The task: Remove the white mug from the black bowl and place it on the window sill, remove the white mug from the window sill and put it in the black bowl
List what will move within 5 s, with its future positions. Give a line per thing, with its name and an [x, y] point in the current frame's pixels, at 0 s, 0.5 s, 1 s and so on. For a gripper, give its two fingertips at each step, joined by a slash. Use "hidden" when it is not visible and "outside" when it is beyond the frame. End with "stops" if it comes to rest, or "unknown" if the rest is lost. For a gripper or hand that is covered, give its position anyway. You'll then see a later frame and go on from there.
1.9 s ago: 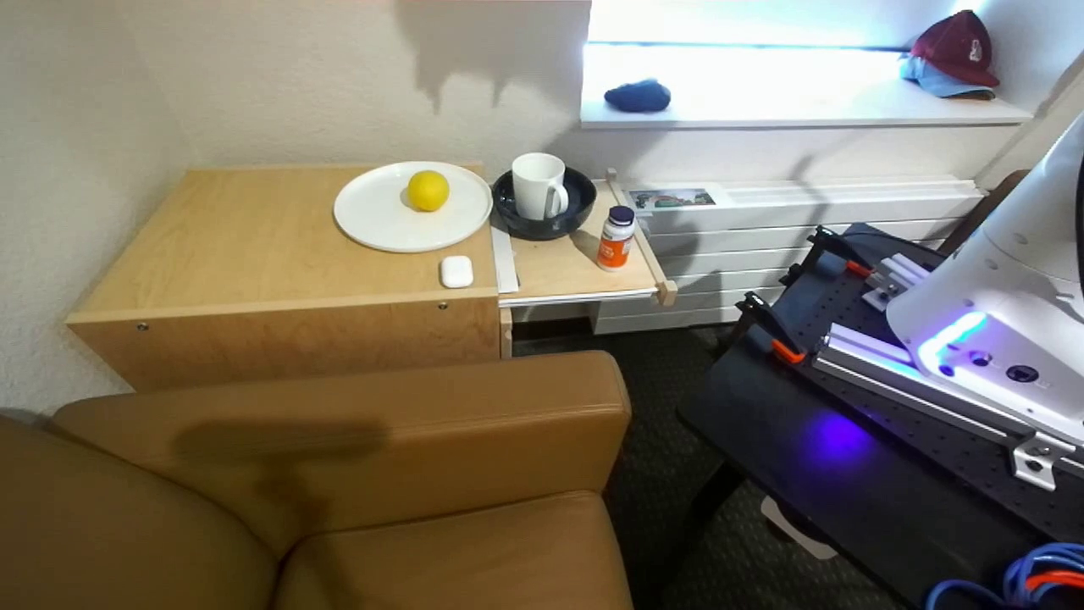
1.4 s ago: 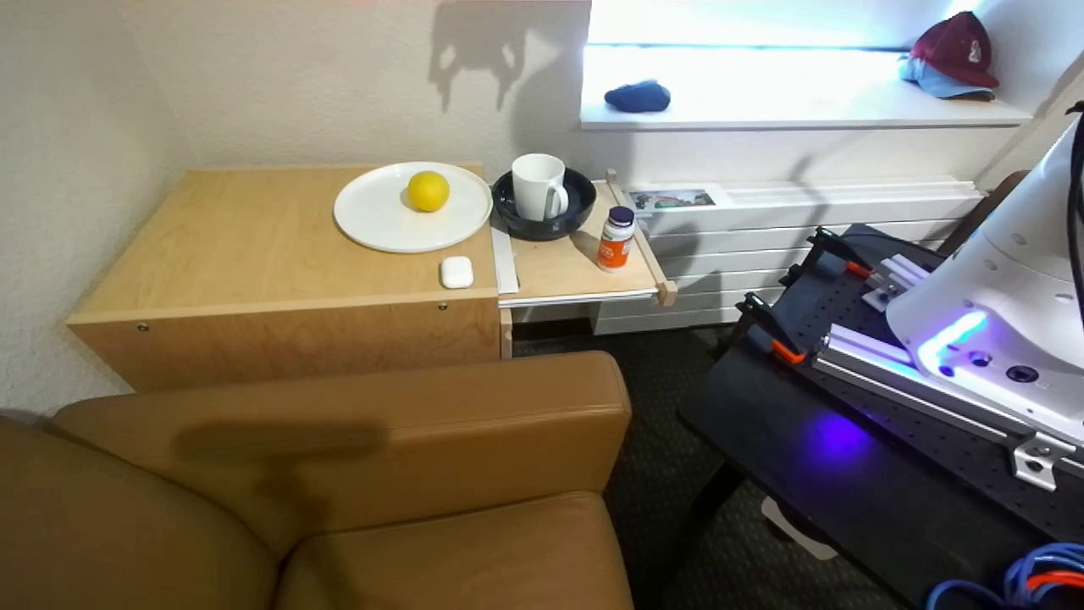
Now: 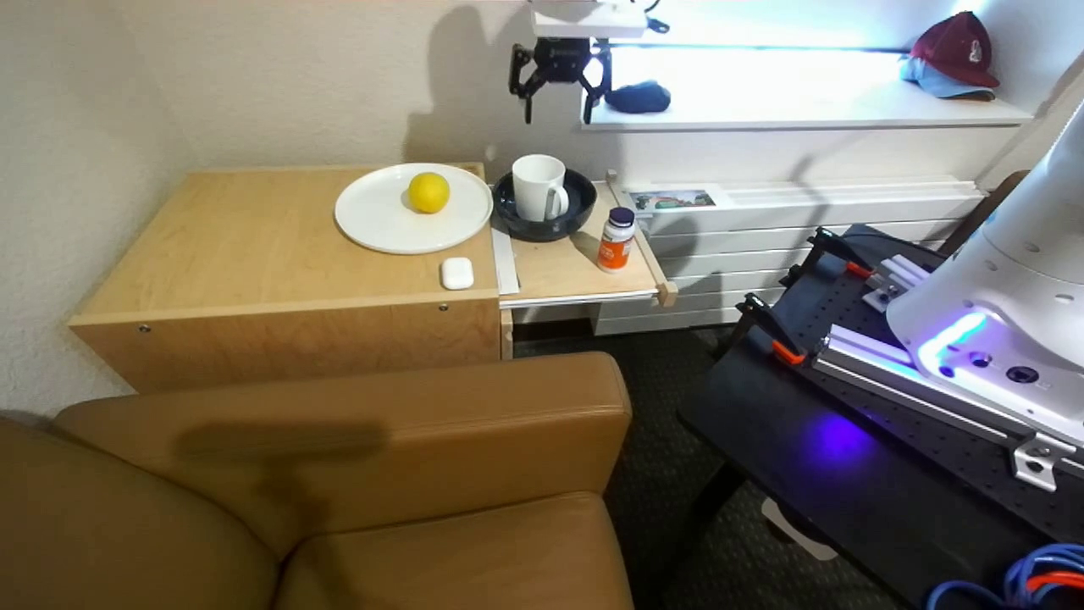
white mug: [539, 186] [539, 186] [539, 186] [539, 186] [538, 186] [541, 178] [559, 143] [632, 123] [699, 116] [726, 111] [753, 106]
gripper: [583, 121]/[530, 121] [606, 148]/[554, 147] [597, 172]/[547, 167] [589, 181]/[543, 174] [574, 184]/[553, 181] [561, 183]/[558, 183] [562, 144]/[559, 143] [674, 112]/[671, 112] [717, 104]/[714, 104] [768, 114]/[765, 114] [791, 98]/[789, 98]

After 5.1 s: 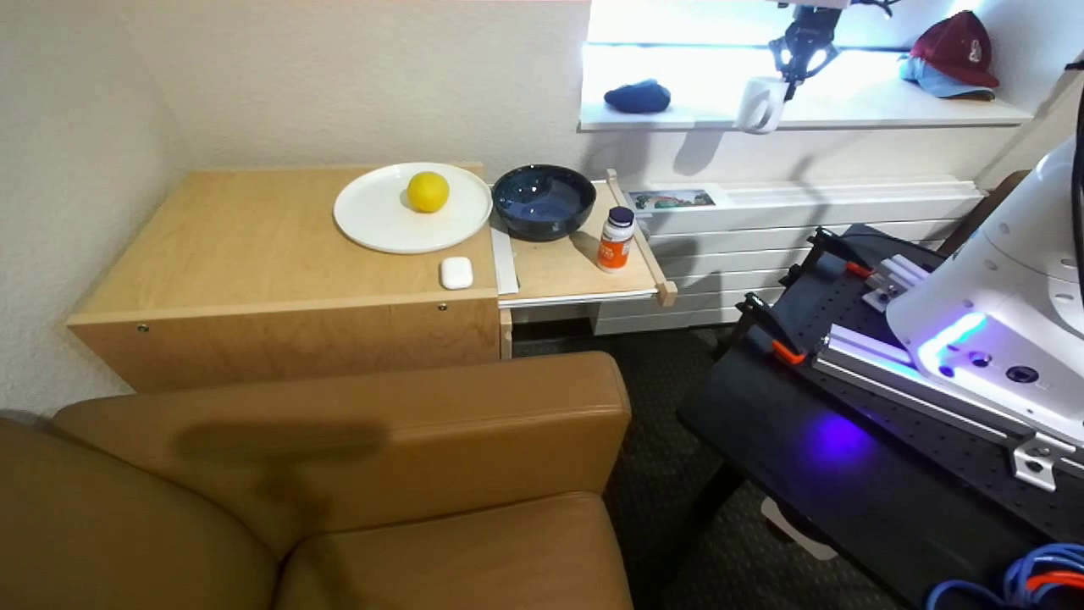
white mug: [761, 105] [742, 77] [737, 77] [734, 84] stops
gripper: [787, 99]/[784, 98] [760, 72]/[758, 71] [747, 77]/[746, 76] [735, 75]/[735, 75] [746, 86]/[745, 85] [746, 89]/[742, 84] [776, 44]/[766, 30] outside [791, 19]/[774, 5] [760, 64]/[749, 48] [756, 75]/[743, 59]

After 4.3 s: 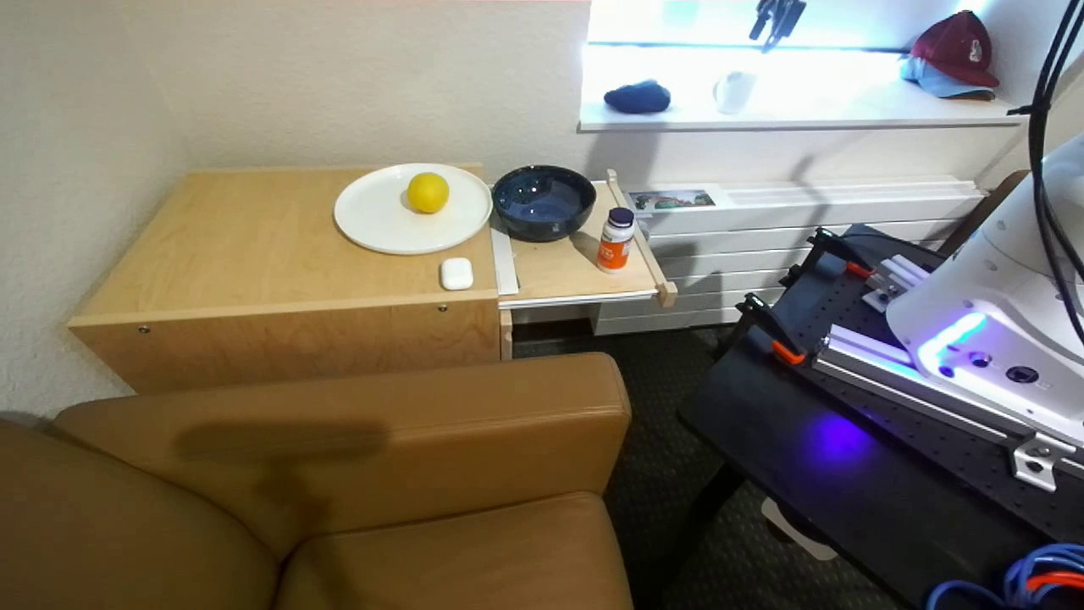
white mug: [733, 91] [733, 91] [733, 91] [733, 91] [732, 91] [732, 88] [739, 54] [772, 15] [755, 12] [692, 22] [652, 26]
gripper: [765, 56]/[753, 40] [760, 68]/[747, 52] [754, 86]/[744, 67] [753, 89]/[743, 70] [747, 90]/[741, 79] [746, 87]/[745, 86] [751, 56]/[750, 54] [803, 4]/[801, 2] [796, 16]/[794, 15] [709, 33]/[706, 32] [699, 20]/[696, 19]

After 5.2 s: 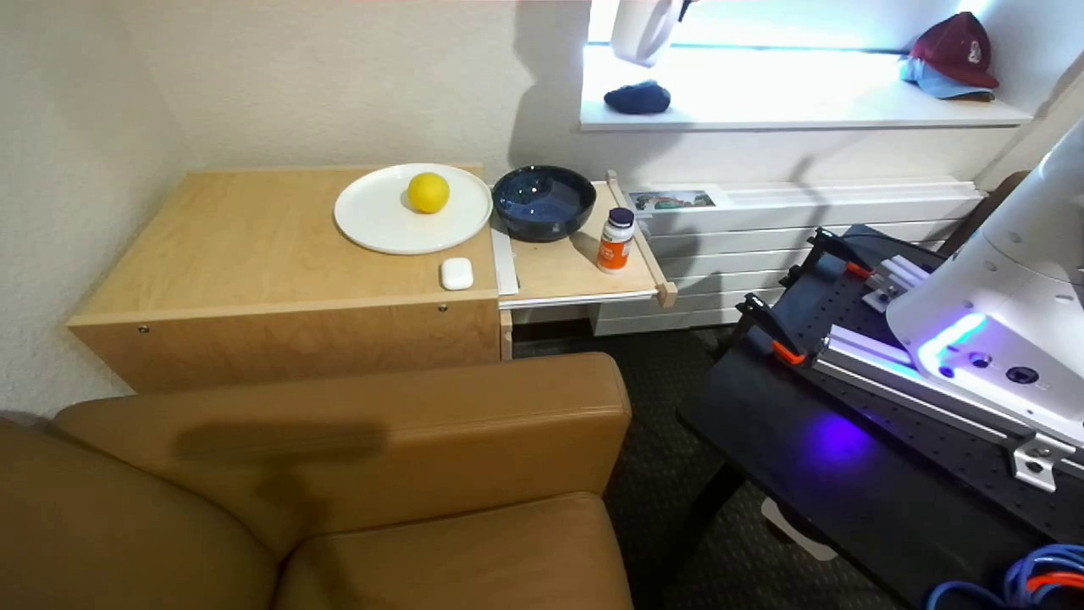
white mug: [644, 25] [599, 52] [585, 80] [574, 108] [564, 135] [561, 153] [549, 168] [547, 175] [542, 185] stops
gripper: [679, 20]/[676, 19] [627, 44]/[624, 43] [626, 56]/[623, 55] [597, 97]/[594, 96] [592, 125]/[588, 124] [587, 152]/[584, 151] [573, 169]/[570, 168] [567, 171]/[564, 170] [561, 191]/[558, 190] [561, 194]/[559, 193] [569, 198]/[550, 189]

